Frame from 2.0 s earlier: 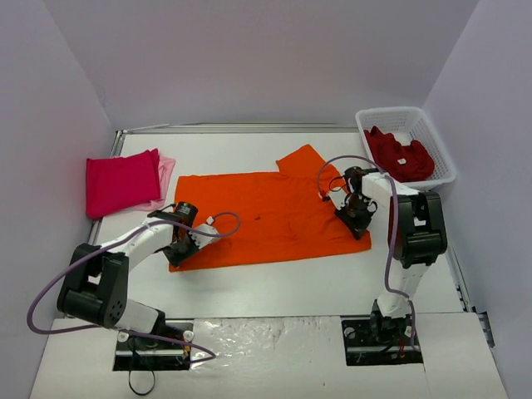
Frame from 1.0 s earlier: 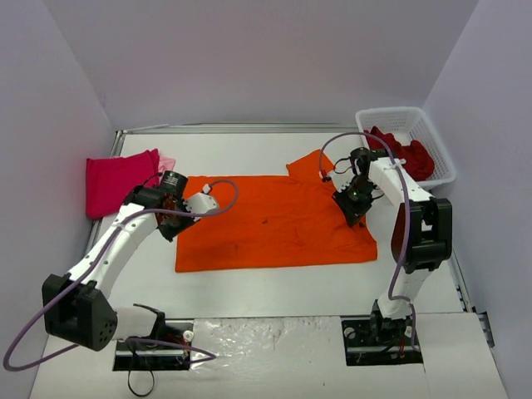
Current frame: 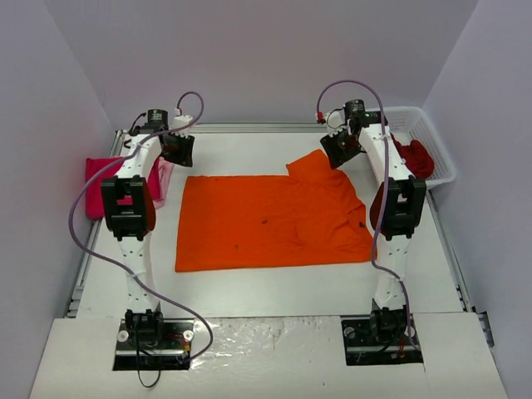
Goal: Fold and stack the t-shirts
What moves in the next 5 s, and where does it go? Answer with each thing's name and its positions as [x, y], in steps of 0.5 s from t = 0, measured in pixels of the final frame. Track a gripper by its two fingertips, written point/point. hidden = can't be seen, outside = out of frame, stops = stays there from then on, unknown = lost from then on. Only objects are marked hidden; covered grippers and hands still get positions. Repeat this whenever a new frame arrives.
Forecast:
robot's left gripper: [184, 163]/[190, 165] [182, 165]/[186, 165] [186, 176]/[190, 176] [190, 178]/[193, 178] [193, 181]/[193, 181] [192, 182]/[192, 182] [193, 185]/[193, 185] stops
robot's right gripper: [333, 167]/[340, 163] [335, 172]/[342, 167] [336, 174]/[343, 169] [338, 176]/[344, 171] [340, 177]/[346, 173] [334, 165]/[341, 160] [321, 155]/[332, 149] [317, 155]/[329, 150] [314, 155]/[324, 151] [315, 154]/[319, 152] [314, 156]/[319, 154]

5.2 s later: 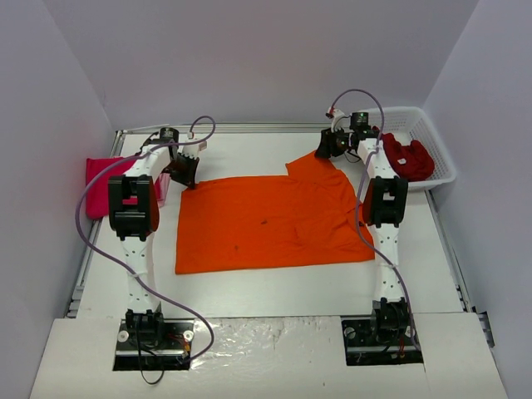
robot's left gripper: [194, 188]/[194, 188] [194, 188]/[194, 188] [194, 188]/[194, 188] [194, 188]/[194, 188] [194, 188]/[194, 188] [193, 191]/[193, 191] [190, 185]/[190, 185] [187, 178]/[187, 178] [184, 182]/[184, 182] [178, 186]/[178, 186] [177, 192]/[177, 192]
robot's right gripper: [315, 155]/[320, 152] [317, 152]/[322, 149] [312, 153]/[317, 150] [312, 152]/[314, 151] [313, 151]/[313, 151] [317, 157]/[317, 157] [316, 155]/[316, 155] [318, 140]/[318, 140] [323, 141]/[323, 141] [330, 147]/[330, 147] [334, 154]/[334, 154]

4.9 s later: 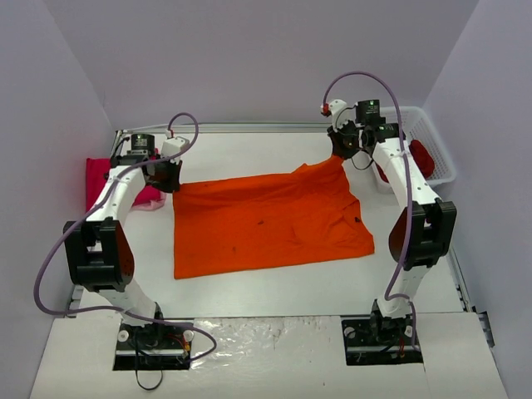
orange t-shirt: [274, 220] [274, 223] [274, 226] [274, 230] [274, 234] stops
robot's left gripper: [178, 189]/[178, 189] [176, 194]/[176, 194] [177, 200]/[177, 200] [178, 203]/[178, 203] [178, 206]/[178, 206] [182, 217]/[182, 217] [183, 222]/[183, 222] [185, 227]/[186, 228] [186, 231]/[189, 233] stops
robot's right gripper: [334, 152]/[334, 152] [337, 158]/[337, 158] [340, 168]/[340, 168] [342, 176]/[342, 176] [343, 190]/[343, 190] [341, 209]/[341, 209] [341, 213]/[341, 213] [342, 219]/[342, 219] [341, 220]/[341, 220] [341, 220]/[341, 220] [343, 228]/[344, 227]

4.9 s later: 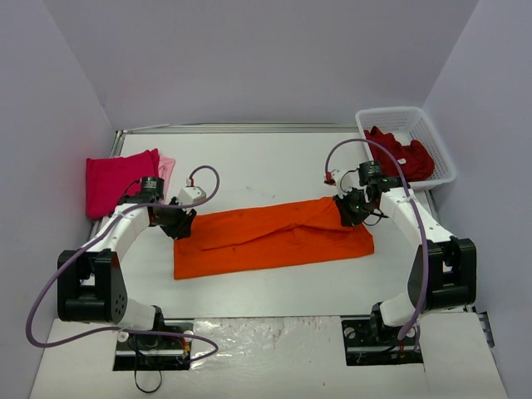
robot's left gripper: [187, 233]/[189, 236] [186, 233]/[189, 236] [184, 232]/[188, 235] [181, 232]/[185, 234] [181, 232]/[184, 235] [181, 232]/[184, 235] [181, 231]/[184, 234] [181, 231]/[185, 234] [183, 225]/[183, 225] [185, 219]/[185, 219] [182, 218]/[182, 218]
robot's right gripper: [343, 225]/[343, 225] [337, 245]/[343, 235] [327, 227]/[332, 219] [318, 225]/[320, 220] [315, 229]/[317, 224] [313, 234]/[314, 230] [311, 247]/[312, 243] [317, 253]/[317, 248] [324, 236]/[324, 236] [340, 234]/[340, 234] [342, 233]/[342, 233]

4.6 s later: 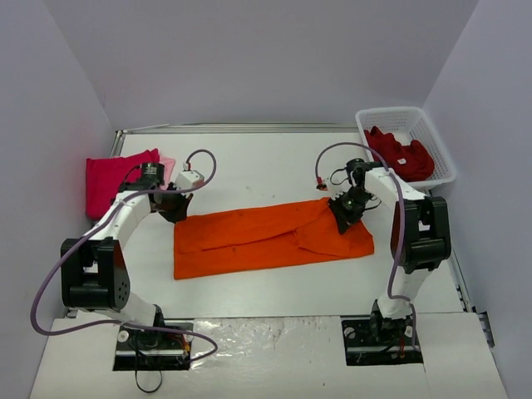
orange t-shirt: [274, 237] [273, 231] [272, 225] [272, 209] [264, 209] [270, 205] [269, 203] [263, 202] [265, 198] [269, 195] [273, 193]
robot's left gripper: [185, 219]/[185, 219] [182, 218]/[182, 218] [171, 207]/[171, 207] [157, 207]/[157, 207] [148, 207]/[148, 207] [151, 206]/[151, 206] [151, 207]/[151, 207] [149, 212]/[149, 212] [149, 213]/[149, 213] [151, 213]/[151, 213] [153, 207]/[153, 207]
robot's right gripper: [340, 234]/[340, 234] [342, 233]/[342, 233] [338, 212]/[338, 212] [321, 169]/[321, 169] [307, 156]/[307, 156] [318, 157]/[318, 157] [312, 151]/[312, 151] [299, 146]/[299, 146] [298, 141]/[298, 141] [304, 138]/[314, 129] [329, 125]/[344, 116]

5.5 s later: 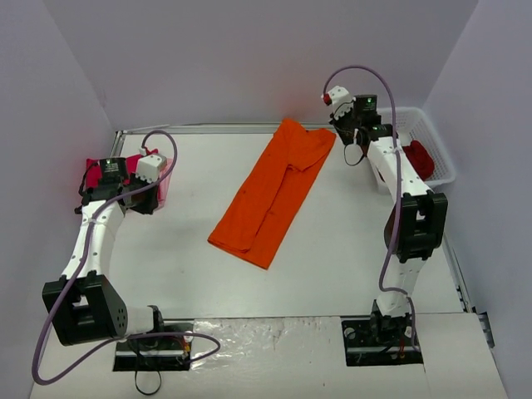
orange t-shirt: [273, 193] [273, 193] [273, 193] [273, 193] [273, 193] [277, 197] [291, 201] [304, 203] [310, 202] stops
robot's left gripper: [157, 205]/[157, 205] [157, 205]/[157, 205] [158, 206]/[158, 206] [159, 206]/[159, 206] [160, 206]/[160, 206] [160, 206]/[160, 206] [161, 205]/[161, 205] [164, 205]/[164, 205] [168, 206]/[168, 206] stops
robot's right gripper: [339, 132]/[339, 132] [304, 195]/[304, 195] [286, 207]/[286, 207] [276, 222]/[276, 222] [281, 231]/[281, 231] [287, 236]/[287, 236] [311, 238]/[311, 238] [332, 238]/[332, 238] [338, 233]/[338, 233] [338, 232]/[338, 232] [334, 235]/[335, 232]

